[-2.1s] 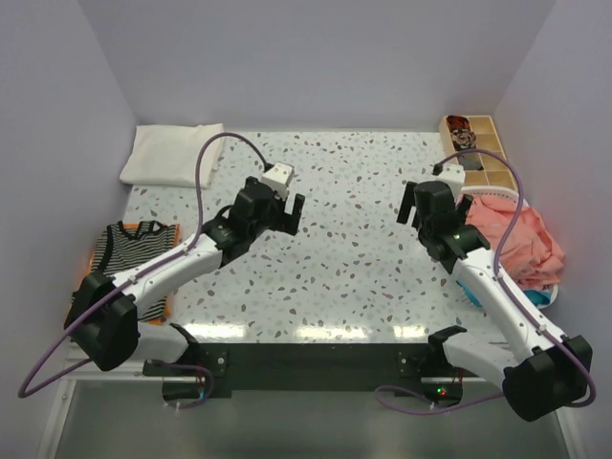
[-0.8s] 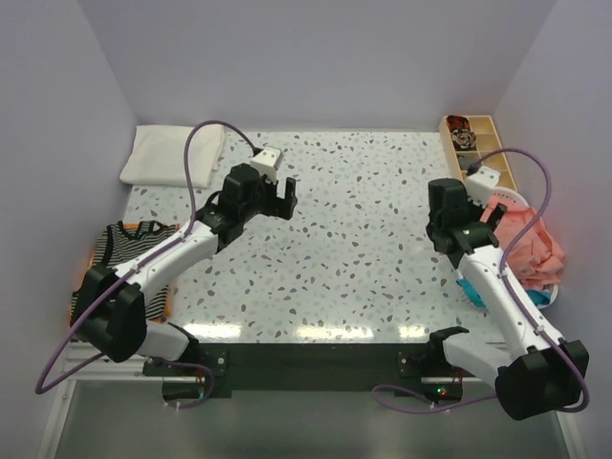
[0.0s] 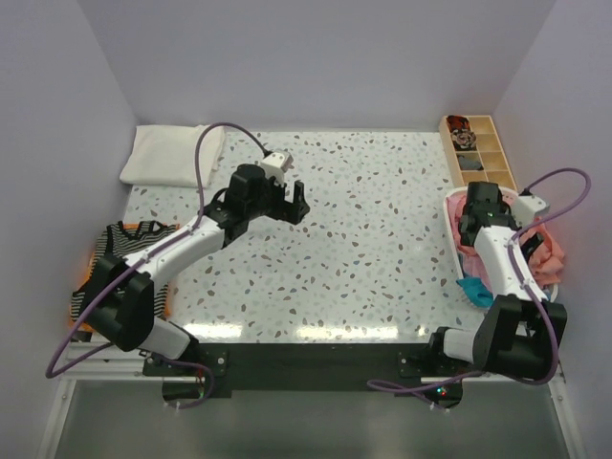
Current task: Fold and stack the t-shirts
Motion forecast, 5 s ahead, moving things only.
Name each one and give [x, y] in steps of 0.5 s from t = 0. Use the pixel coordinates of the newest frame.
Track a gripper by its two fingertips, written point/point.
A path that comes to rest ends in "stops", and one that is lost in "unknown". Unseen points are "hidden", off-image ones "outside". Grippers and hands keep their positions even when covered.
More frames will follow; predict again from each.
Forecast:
salmon t-shirt: [512, 239] [511, 239] [508, 237] [455, 235] [390, 243] [355, 253] [320, 252] [335, 250] [387, 240] stops
robot's left gripper: [281, 197]/[308, 208] [282, 200]/[309, 210] [283, 201]/[310, 211] [283, 200]/[310, 211] [270, 195]/[299, 202] [249, 191]/[280, 193] [239, 192]/[271, 191] [233, 191]/[265, 188] [267, 206]/[295, 208] [310, 216]/[333, 220] [320, 218]/[343, 219]
robot's right gripper: [504, 241]/[526, 263] [513, 250]/[513, 250] [495, 228]/[495, 228] [420, 173]/[420, 173] [352, 206]/[352, 206] [279, 211]/[279, 211] [254, 188]/[254, 188] [350, 181]/[350, 181] [440, 181]/[440, 181] [428, 196]/[428, 196] [429, 194]/[429, 194]

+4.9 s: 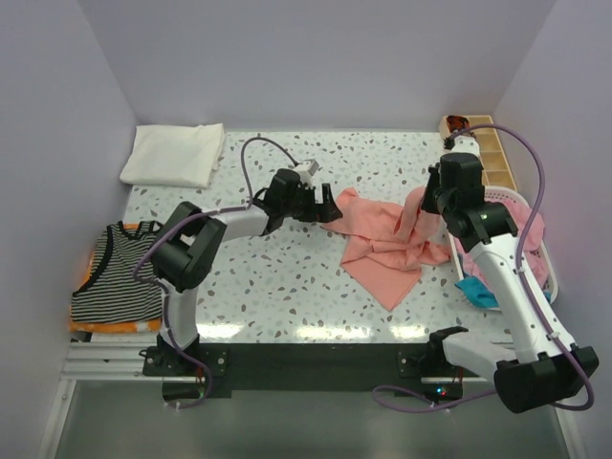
salmon t-shirt: [389, 242] [389, 242] [384, 234] [343, 192] [249, 162] [272, 213] [319, 267] [328, 275] [329, 275] [329, 275] [317, 259]
robot's left gripper: [318, 213]/[341, 215] [325, 219]/[348, 220] [341, 218]/[341, 218] [267, 70]/[267, 70] [229, 71]/[229, 71] [326, 219]/[326, 219] [387, 260]/[399, 289] [278, 214]/[312, 224] [258, 270]/[290, 273] [273, 268]/[280, 268] [268, 172]/[268, 172]
robot's right gripper: [429, 194]/[429, 194] [427, 194]/[427, 194] [425, 194]/[425, 194] [416, 192]/[416, 192] [392, 182]/[392, 182] [388, 209]/[388, 209] [399, 211]/[407, 211] [385, 234]/[397, 236] [373, 252]/[385, 253] [373, 253]/[384, 253] [381, 253]/[391, 254]

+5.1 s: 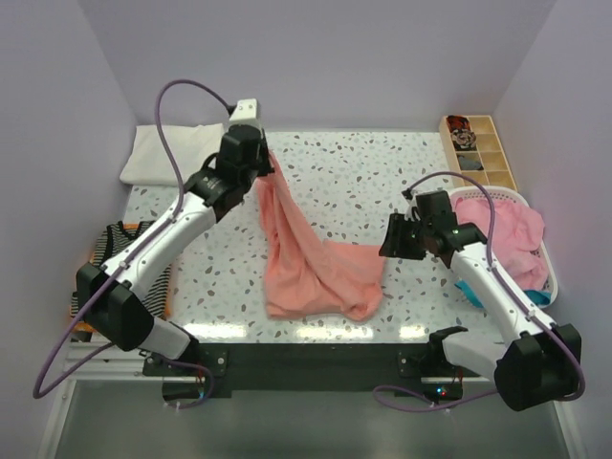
salmon t-shirt: [315, 256] [300, 244] [300, 244] [299, 240] [300, 204] [321, 113] [310, 172] [307, 221] [305, 243] stops
robot's left gripper: [265, 154]/[265, 154] [257, 140]/[257, 140] [254, 143]/[254, 143] [252, 144]/[252, 144] [233, 92]/[233, 92] [201, 43]/[201, 43] [234, 186]/[234, 186] [224, 233]/[251, 232] [232, 191]/[261, 187] [232, 176]/[259, 171] [224, 170]/[249, 164]
robot's right gripper: [380, 252]/[393, 254] [367, 261]/[381, 264] [362, 268]/[375, 273] [359, 267]/[361, 268] [371, 158]/[371, 158] [415, 57]/[415, 57] [386, 202]/[386, 202] [380, 260]/[399, 261] [381, 220]/[403, 225] [390, 200]/[413, 206] [396, 205]/[417, 213]

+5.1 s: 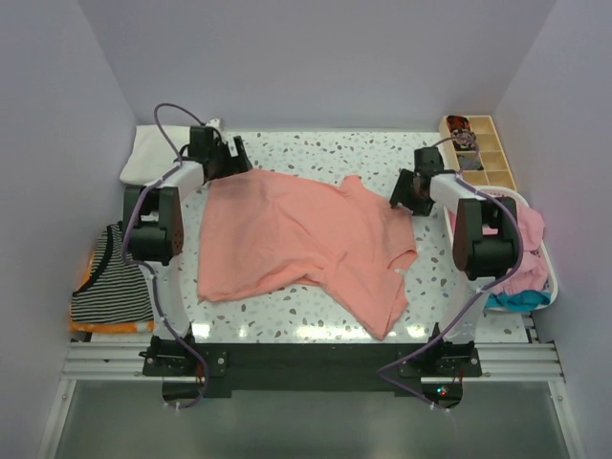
salmon t-shirt: [305, 243] [300, 245] [291, 247] [289, 249] [289, 249] [289, 248] [291, 246] [302, 236] [313, 227] [316, 222] [316, 219]
robot's left gripper: [226, 173]/[251, 167] [231, 179]/[255, 174] [232, 180]/[256, 174] [234, 180]/[257, 174] [234, 180]/[257, 174] [234, 180]/[257, 174] [234, 180]/[257, 174] [237, 179]/[259, 172] [233, 188]/[256, 181] [237, 177]/[260, 172] [237, 167]/[259, 162]
robot's right gripper: [393, 206]/[412, 213] [381, 203]/[381, 203] [318, 279]/[330, 275] [325, 234]/[343, 230] [327, 239]/[344, 238] [327, 242]/[330, 242] [359, 193]/[359, 193] [390, 128]/[410, 133] [393, 166]/[416, 171] [373, 234]/[395, 239] [375, 224]/[397, 228]

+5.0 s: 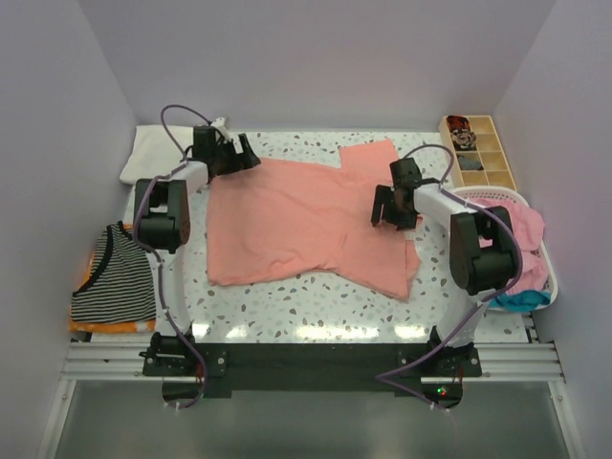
robot's left gripper: [237, 167]/[259, 162] [256, 172]/[278, 169] [269, 212]/[293, 210] [261, 214]/[286, 213] [261, 215]/[285, 214] [258, 215]/[283, 214] [235, 224]/[264, 220] [217, 264]/[246, 250] [210, 298]/[239, 280] [203, 295]/[224, 276] [205, 290]/[212, 282]
robot's right gripper: [375, 224]/[397, 228] [386, 223]/[410, 227] [389, 246]/[410, 251] [395, 243]/[407, 246] [399, 242]/[399, 242] [397, 234]/[397, 234] [380, 289]/[380, 289] [385, 307]/[385, 307] stops

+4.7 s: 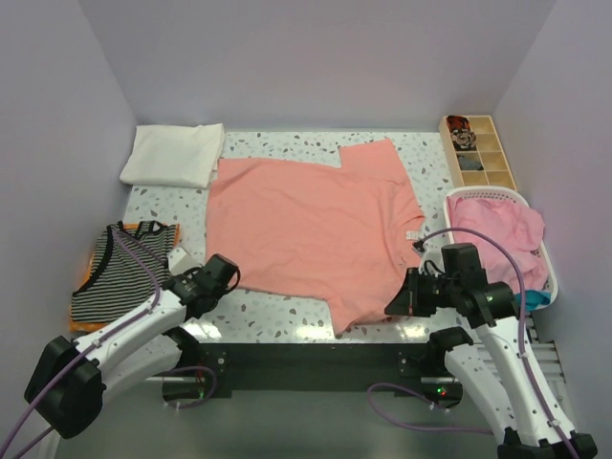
robot's left gripper: [210, 290]/[213, 287] [200, 293]/[214, 275] [200, 292]/[214, 273] [206, 278]/[210, 272] [213, 247]/[213, 247] [204, 227]/[228, 216] [221, 254]/[242, 242] [235, 256]/[251, 240] [237, 246]/[250, 230] [240, 249]/[253, 234] [247, 245]/[249, 241]
robot's right gripper: [386, 310]/[386, 310] [387, 308]/[387, 308] [386, 306]/[386, 306] [385, 304]/[385, 304] [385, 302]/[385, 302] [392, 278]/[392, 278] [395, 257]/[395, 257] stops

